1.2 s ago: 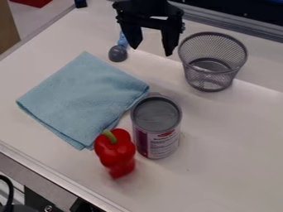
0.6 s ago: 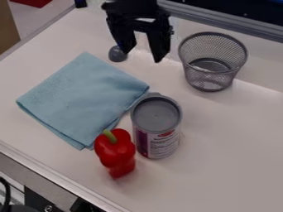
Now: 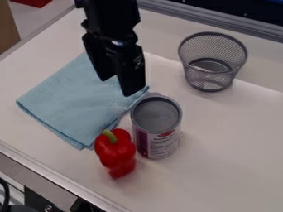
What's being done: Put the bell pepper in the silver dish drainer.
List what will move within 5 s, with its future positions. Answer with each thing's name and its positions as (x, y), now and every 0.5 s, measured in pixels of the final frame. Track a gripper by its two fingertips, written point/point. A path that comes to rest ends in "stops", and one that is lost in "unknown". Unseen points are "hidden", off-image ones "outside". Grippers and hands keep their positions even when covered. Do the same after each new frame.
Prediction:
red bell pepper: (116, 153) (116, 153) (116, 153) (116, 153) (113, 154) (138, 114) (162, 74) (186, 50) (201, 44) (204, 51) (205, 60)
black robot gripper: (104, 80)/(129, 95) (93, 108)/(114, 130) (98, 123)/(119, 149) (101, 138)/(122, 165) (106, 148)/(125, 172) (127, 109)/(152, 128) (147, 70)/(179, 83) (170, 47)/(205, 57) (185, 42)/(220, 49) (186, 46)/(220, 53) (184, 51)/(220, 57)

